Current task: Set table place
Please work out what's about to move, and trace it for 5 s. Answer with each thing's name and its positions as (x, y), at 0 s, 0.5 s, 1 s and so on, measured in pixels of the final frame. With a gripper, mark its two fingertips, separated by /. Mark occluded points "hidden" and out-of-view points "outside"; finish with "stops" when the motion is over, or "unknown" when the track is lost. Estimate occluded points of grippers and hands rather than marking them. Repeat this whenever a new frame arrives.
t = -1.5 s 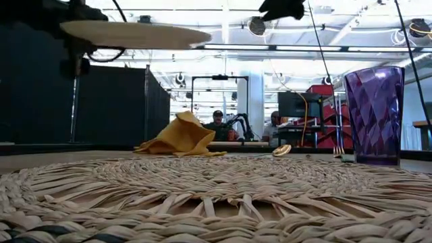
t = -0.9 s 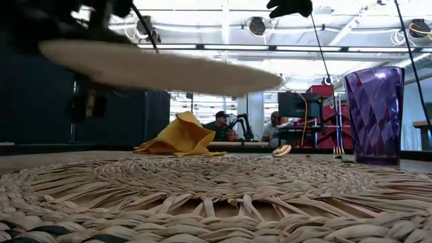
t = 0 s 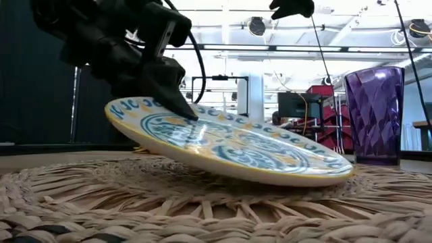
patterned ceramic plate: (229, 142) (231, 143) (233, 144) (234, 147) (233, 158) (230, 161) stops
left gripper: (198, 119)/(189, 127) (201, 115)/(186, 133) (204, 111)/(182, 138) (200, 111)/(185, 130) (193, 107)/(185, 123) (195, 85)/(188, 97) (188, 64)/(182, 68) (177, 61)/(172, 64) (167, 58)/(163, 60) (156, 57)/(153, 58) (150, 60)/(148, 61)
right gripper: (271, 18)/(269, 8) (271, 17)/(268, 6) (270, 15)/(267, 5) (270, 15)/(268, 5) (269, 16)/(267, 6) (260, 28)/(258, 19) (240, 62)/(235, 55) (223, 79)/(214, 74) (205, 96)/(193, 93) (190, 113)/(176, 111) (188, 123)/(178, 121)

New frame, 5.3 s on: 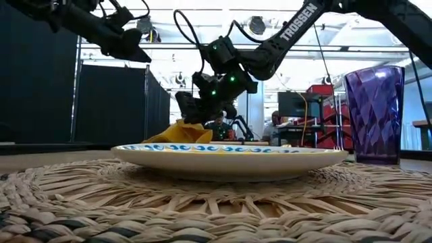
left gripper: (151, 61)/(149, 62) (153, 58)/(151, 60) (154, 56)/(152, 58) (154, 54)/(152, 56) (156, 49)/(153, 51) stops
right gripper: (188, 124)/(184, 123) (186, 122)/(182, 120) (186, 117)/(181, 116) (194, 106)/(177, 107) (190, 110)/(171, 110) (185, 119)/(175, 122) (187, 109)/(183, 108) (195, 101)/(192, 99) (197, 112)/(194, 110) (194, 111)/(190, 109) (190, 107)/(187, 105)

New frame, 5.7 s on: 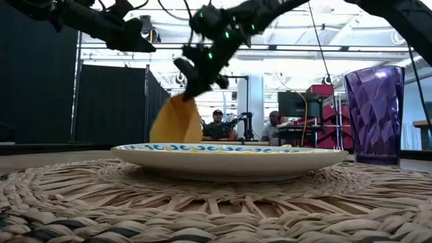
yellow cloth napkin: (177, 127) (183, 115) (202, 120) (198, 123) (205, 132) (205, 133) (205, 133) (205, 133) (205, 133) (205, 134) (207, 111)
left gripper: (156, 50)/(154, 52) (155, 49)/(153, 51) (153, 47)/(151, 49) (153, 48)/(150, 50) (156, 54)/(153, 56) (173, 76)/(170, 78) (184, 93)/(180, 95) (186, 106)/(181, 106) (187, 118)/(184, 115) (192, 127)/(189, 126) (197, 75)/(195, 76)
right gripper: (186, 101)/(183, 99) (190, 66)/(187, 65) (204, 78)/(201, 76) (203, 76)/(199, 74) (227, 58)/(221, 55) (263, 26)/(259, 24) (293, 13)/(290, 10) (315, 27)/(311, 22) (315, 14)/(311, 7) (315, 14)/(311, 7) (301, 32)/(296, 24)

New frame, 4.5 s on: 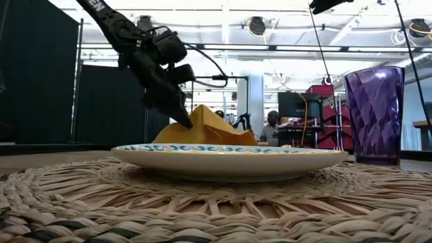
yellow cloth napkin: (205, 134) (207, 111) (210, 100) stops
left gripper: (192, 127)/(189, 126) (197, 75)/(195, 76) (194, 51)/(192, 52) (193, 55)/(191, 56) stops
right gripper: (315, 14)/(311, 7) (301, 32)/(296, 24) (259, 63)/(253, 54) (236, 68)/(229, 61) (234, 67)/(228, 63) (230, 61)/(225, 58) (228, 59)/(224, 55) (224, 58)/(221, 55) (220, 61)/(217, 59) stops

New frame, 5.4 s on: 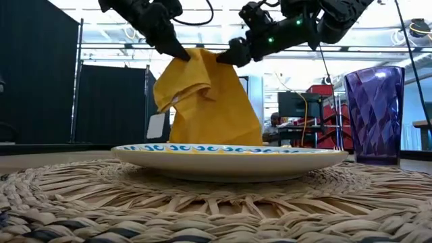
yellow cloth napkin: (208, 104) (210, 97) (205, 103) (203, 101) (201, 100) (198, 99) (196, 99) (197, 100) (197, 101) (194, 100) (191, 100)
left gripper: (190, 59)/(188, 60) (189, 59)/(187, 60) (180, 66)/(178, 68) (176, 71)/(174, 72) (173, 74)/(171, 75) (174, 64)/(172, 66) (174, 59)/(172, 60) (175, 58)/(173, 59) (175, 57)/(173, 59) (172, 59)/(170, 60) (168, 60)/(166, 61)
right gripper: (219, 62)/(216, 59) (217, 43)/(213, 36) (220, 52)/(215, 45) (216, 48)/(211, 41) (215, 44)/(206, 36) (215, 45)/(205, 38) (213, 46)/(204, 39) (208, 46)/(202, 40) (204, 45)/(199, 41) stops

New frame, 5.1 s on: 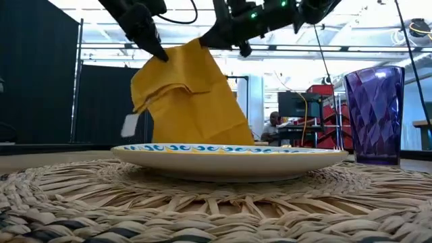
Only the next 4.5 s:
yellow cloth napkin: (190, 100) (181, 104) (171, 107) (170, 109) (175, 110) (177, 114) (178, 117) (182, 114) stops
left gripper: (167, 60)/(165, 61) (162, 64)/(160, 65) (156, 68)/(154, 69) (155, 73)/(153, 74) (163, 76)/(161, 77) (167, 83)/(165, 85) (169, 88)/(167, 90) (175, 82)/(173, 83) (177, 84)/(175, 86) (180, 81)/(178, 82)
right gripper: (202, 45)/(199, 41) (198, 55)/(196, 50) (195, 64)/(192, 60) (201, 68)/(198, 65) (199, 69)/(196, 66) (206, 78)/(202, 75) (216, 80)/(212, 78) (224, 78)/(218, 70) (203, 105)/(197, 95) (189, 116)/(184, 109)

